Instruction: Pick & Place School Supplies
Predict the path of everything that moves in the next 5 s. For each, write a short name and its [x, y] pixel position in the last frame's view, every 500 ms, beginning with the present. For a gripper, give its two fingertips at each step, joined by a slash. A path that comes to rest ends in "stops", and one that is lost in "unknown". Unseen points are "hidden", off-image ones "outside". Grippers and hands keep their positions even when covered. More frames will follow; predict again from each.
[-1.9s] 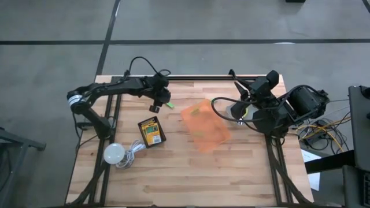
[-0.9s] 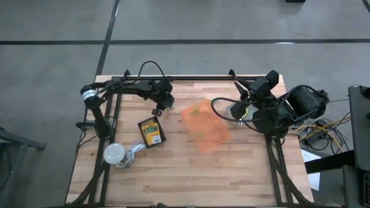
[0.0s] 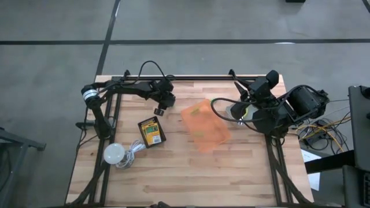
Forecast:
green eraser: hidden hidden hidden hidden hidden [182, 85] [186, 90] [189, 101] [191, 111] [194, 116] [194, 116]
robot's left gripper: [172, 100]/[171, 105] [171, 102]/[170, 107] [171, 102]/[170, 106] [172, 102]/[172, 103] [172, 93]/[171, 94] [178, 82]/[178, 84] [188, 92]/[188, 94] [198, 109]/[198, 111] [195, 110]/[194, 112] [195, 111]/[194, 114] [200, 103]/[200, 106]
robot's right gripper: [235, 82]/[237, 81] [235, 82]/[237, 81] [234, 84]/[235, 83] [234, 84]/[235, 83] [234, 84]/[235, 83] [236, 83]/[237, 81] [242, 81]/[244, 79] [247, 82]/[249, 81] [246, 86]/[247, 85] stops

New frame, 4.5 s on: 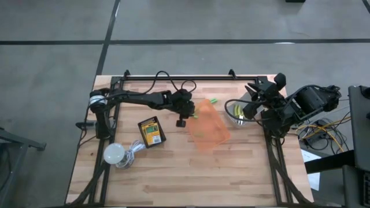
green eraser: [194, 116] [194, 116] [194, 116] [193, 116] [193, 116] [192, 115] [188, 111] [184, 107] [179, 103] [173, 101] [168, 100]
translucent orange tray: [206, 125] [206, 125] [206, 125] [204, 126] [202, 126] [199, 126] [195, 121] [191, 117] [187, 113] [181, 110] [176, 106]
robot's left gripper: [195, 111]/[194, 114] [200, 104]/[200, 107] [196, 99]/[196, 103] [188, 103]/[188, 106] [187, 105]/[187, 107] [187, 105]/[187, 105] [189, 101]/[189, 101] [185, 93]/[185, 93] [174, 84]/[174, 84] [163, 81]/[163, 81] [162, 83]/[162, 83]

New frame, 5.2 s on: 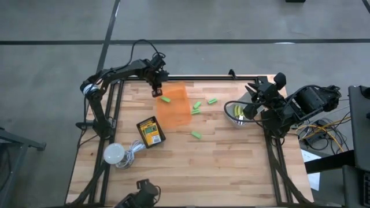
robot's left gripper: [161, 85]/[161, 86] [158, 82]/[158, 83] [158, 82]/[159, 85] [167, 72]/[168, 76] [160, 85]/[161, 90] [153, 101]/[153, 106] [150, 108]/[150, 112] [148, 110]/[149, 113] [146, 108]/[147, 112] [143, 110]/[144, 114] [144, 110]/[144, 114]
robot's right gripper: [246, 86]/[247, 85] [246, 86]/[247, 85] [246, 86]/[247, 84] [246, 86]/[247, 84] [246, 86]/[247, 84] [246, 86]/[247, 84] [246, 85]/[248, 84] [247, 86]/[248, 84] [247, 85]/[249, 84] [251, 84]/[252, 83] [253, 83]/[254, 81]

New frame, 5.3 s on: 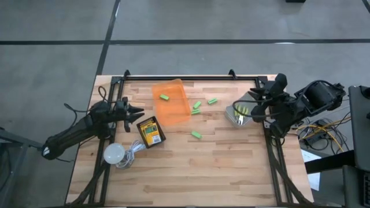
robot's right gripper: [248, 91]/[249, 90] [231, 102]/[232, 100] [208, 118]/[209, 117] [202, 128]/[203, 127] [195, 129]/[196, 127] [192, 133]/[195, 129] [193, 133]/[196, 129] [190, 131]/[194, 128] [192, 136]/[195, 133] [191, 138]/[196, 133] [193, 137]/[197, 130]

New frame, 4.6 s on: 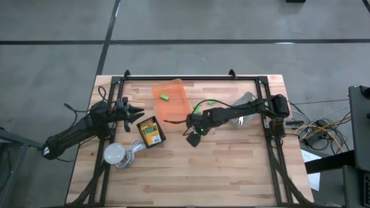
green eraser: [196, 135] hidden hidden hidden hidden hidden [183, 99] [179, 94] [175, 100] [174, 102] [178, 102]
robot's right gripper: [192, 139]/[197, 133] [193, 138]/[197, 130] [193, 139]/[197, 132] [196, 138]/[198, 133] [198, 134]/[199, 133] [192, 121]/[193, 120] [182, 102]/[183, 101] [176, 98]/[177, 96] [174, 102]/[175, 100] [175, 100]/[177, 98] [190, 96]/[192, 94]

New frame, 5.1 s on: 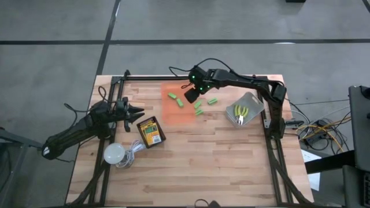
robot's right gripper: [191, 95]/[194, 92] [199, 103]/[200, 99] [198, 99]/[197, 96] [200, 104]/[198, 99] [199, 105]/[196, 101] [199, 106]/[196, 102] [200, 105]/[197, 101] [199, 104]/[198, 103] [199, 102]/[199, 101] [198, 101]/[198, 100] [198, 105]/[195, 101]

